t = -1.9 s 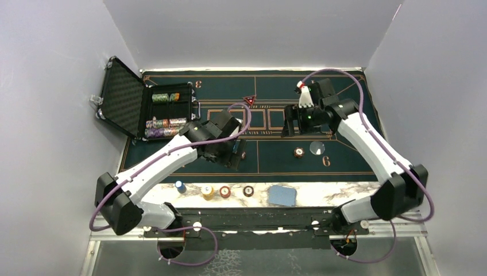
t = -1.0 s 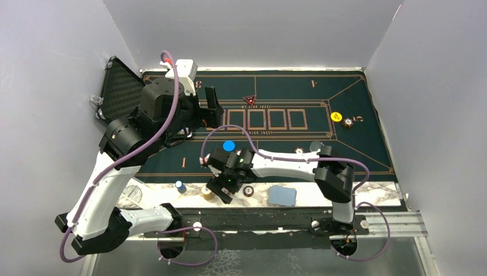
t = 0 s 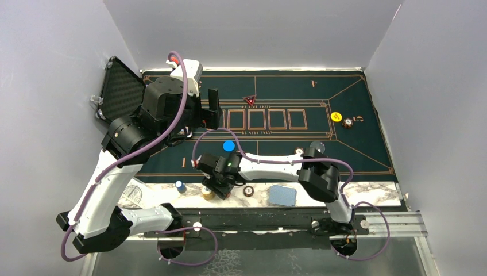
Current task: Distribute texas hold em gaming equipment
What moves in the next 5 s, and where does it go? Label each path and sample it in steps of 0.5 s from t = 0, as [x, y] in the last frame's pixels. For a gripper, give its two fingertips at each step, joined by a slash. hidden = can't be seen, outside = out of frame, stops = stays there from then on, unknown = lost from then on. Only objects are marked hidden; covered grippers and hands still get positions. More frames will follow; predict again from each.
red poker chip stack: [225, 191] hidden hidden [290, 160] [287, 158] hidden [286, 157] stops
left gripper: [221, 112]/[217, 128] [222, 112]/[219, 127] [224, 110]/[222, 125] stops
right gripper: [223, 199]/[229, 194] [244, 179]/[250, 174] [269, 165]/[276, 161] [285, 161]/[294, 158] [279, 155]/[289, 152] [242, 191]/[250, 186] [225, 204]/[232, 198] [224, 202]/[230, 196] [225, 200]/[231, 194] [228, 196]/[233, 191] [238, 181]/[244, 176]

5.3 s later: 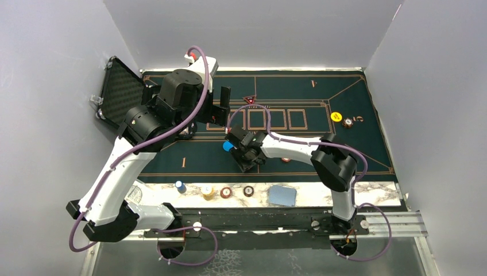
red poker chip stack: [226, 193] [226, 193] [226, 193] hidden hidden hidden hidden [336, 126] [356, 135] stops
left gripper: [229, 110]/[226, 126] [229, 109]/[226, 125] [229, 109]/[226, 125] [228, 109]/[225, 125] [226, 110]/[223, 126] [226, 109]/[223, 125] [230, 110]/[226, 126] [238, 114]/[233, 129] [243, 113]/[237, 127] stops
right gripper: [243, 172]/[251, 166] [232, 178]/[239, 173] [226, 204]/[231, 198] [223, 202]/[229, 196] [225, 201]/[231, 195] [228, 197]/[234, 191] [260, 169]/[268, 166] [333, 125]/[341, 127] [354, 128]/[363, 136] [345, 120]/[353, 128] [333, 104]/[341, 111]

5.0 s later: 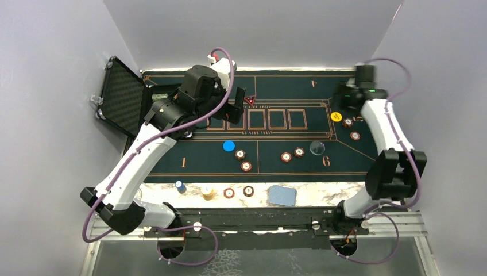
yellow poker chip stack: [207, 191] [207, 191] [207, 191] [207, 191] hidden hidden hidden [298, 153] [306, 160] [305, 163] hidden
left gripper: [243, 110]/[237, 124] [229, 91]/[223, 110] [226, 89]/[220, 109] [226, 90]/[220, 110] [226, 91]/[220, 111] [226, 91]/[220, 111] [228, 90]/[222, 109] [229, 87]/[225, 105] [231, 84]/[227, 102] [230, 83]/[226, 102] [228, 86]/[223, 105]
right gripper: [333, 104]/[341, 111] [231, 170]/[239, 169] [211, 197]/[218, 191] [208, 202]/[213, 194] [208, 201]/[213, 194] [208, 199]/[213, 192] [236, 184]/[243, 179] [283, 160]/[292, 158] [301, 161]/[311, 160] [296, 162]/[313, 163] [256, 180]/[269, 178]

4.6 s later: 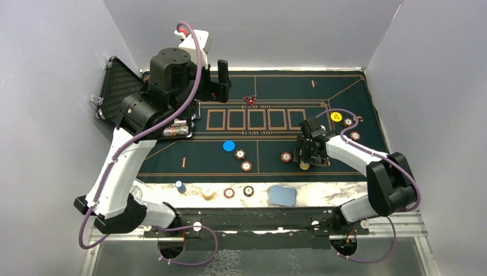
yellow poker chip stack: [208, 193] [208, 193] [208, 193] hidden hidden hidden [223, 156] stops
left gripper: [230, 83]/[226, 101] [228, 86]/[223, 106] [226, 89]/[220, 109] [226, 89]/[220, 109] [227, 88]/[222, 108] [229, 86]/[224, 105] [229, 86]/[224, 105] [227, 87]/[221, 106] stops
right gripper: [295, 162]/[314, 164] [245, 185]/[257, 181] [205, 204]/[212, 196] [207, 201]/[212, 194] [208, 193]/[214, 187] [215, 172]/[222, 168] [214, 160]/[222, 154] [204, 191]/[212, 182] [200, 210]/[207, 200] [202, 208]/[208, 199] [205, 207]/[211, 198]

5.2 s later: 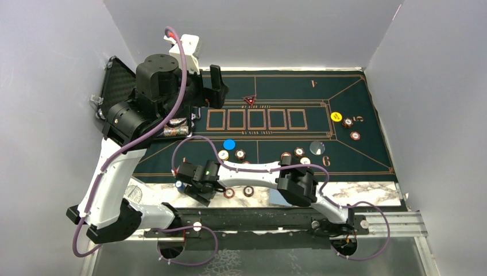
yellow poker chip stack: hidden hidden hidden [328, 117] [343, 113] [352, 111] stops
left gripper: [227, 88]/[221, 108] [227, 87]/[221, 107] [228, 83]/[224, 101] [233, 82]/[231, 97] [237, 87]/[234, 101] [238, 91]/[234, 105] [237, 101]/[232, 112] [236, 117]/[229, 125] [235, 127]/[225, 133] [236, 133]/[225, 139] [232, 124]/[224, 133]
right gripper: [207, 206]/[212, 198] [210, 197]/[215, 191] [239, 164]/[246, 160] [323, 117]/[333, 119] [338, 110]/[348, 115] [346, 103]/[359, 110] [329, 100]/[341, 106] [262, 150]/[270, 148] [275, 177]/[285, 173] [277, 174]/[285, 171] [275, 192]/[283, 188]

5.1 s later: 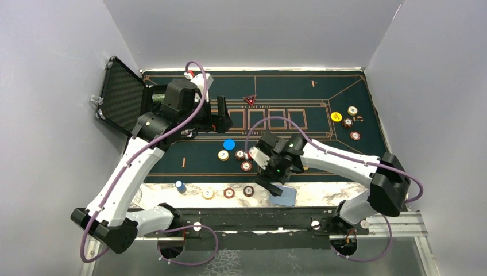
left gripper: [231, 122]/[224, 132] [229, 121]/[223, 132] [228, 121]/[222, 131] [228, 121]/[222, 131] [241, 134]/[236, 145] [271, 165]/[269, 177] [296, 191]/[296, 203] [298, 192]/[299, 205] stops
right gripper: [275, 196]/[282, 191] [294, 202]/[295, 188] [289, 203]/[291, 190] [278, 182]/[283, 176] [275, 139]/[285, 144] [303, 116]/[312, 125] [324, 98]/[333, 111] [320, 101]/[331, 113] stops

